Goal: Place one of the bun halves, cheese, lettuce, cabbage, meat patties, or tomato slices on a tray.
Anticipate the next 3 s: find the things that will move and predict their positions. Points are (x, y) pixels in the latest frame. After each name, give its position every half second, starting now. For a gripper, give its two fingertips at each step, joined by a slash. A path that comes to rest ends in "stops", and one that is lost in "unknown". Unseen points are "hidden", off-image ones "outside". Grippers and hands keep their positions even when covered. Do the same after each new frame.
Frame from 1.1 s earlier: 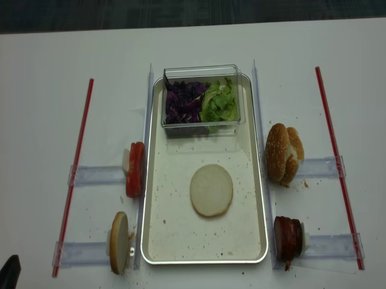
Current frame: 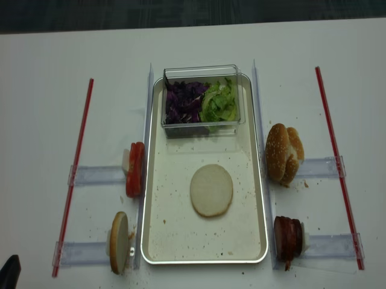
robot's right gripper: outside outside outside outside outside outside (385, 241)/outside

